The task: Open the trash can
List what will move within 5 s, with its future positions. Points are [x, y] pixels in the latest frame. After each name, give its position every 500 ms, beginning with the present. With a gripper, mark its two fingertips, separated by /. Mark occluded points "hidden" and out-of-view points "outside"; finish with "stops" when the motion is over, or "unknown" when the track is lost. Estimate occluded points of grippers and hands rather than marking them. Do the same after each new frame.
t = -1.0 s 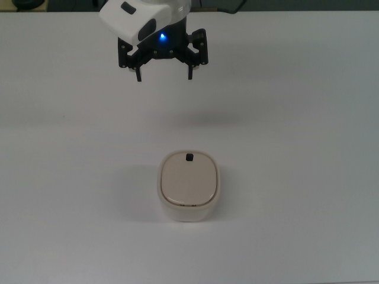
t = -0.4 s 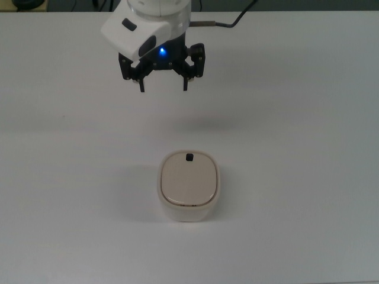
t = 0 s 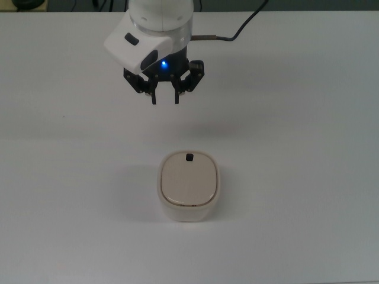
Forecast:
beige trash can lid: [189, 179] [189, 179] [189, 179] [189, 179] [189, 179] [189, 181] [189, 191] stops
gripper: [154, 102]/[176, 102] [169, 134]/[170, 134] [188, 161]/[188, 161] [190, 163]/[190, 163] [190, 163]/[190, 163] [185, 154]/[185, 154] [155, 88]/[164, 89] [119, 64]/[154, 66] [97, 59]/[144, 62] stops

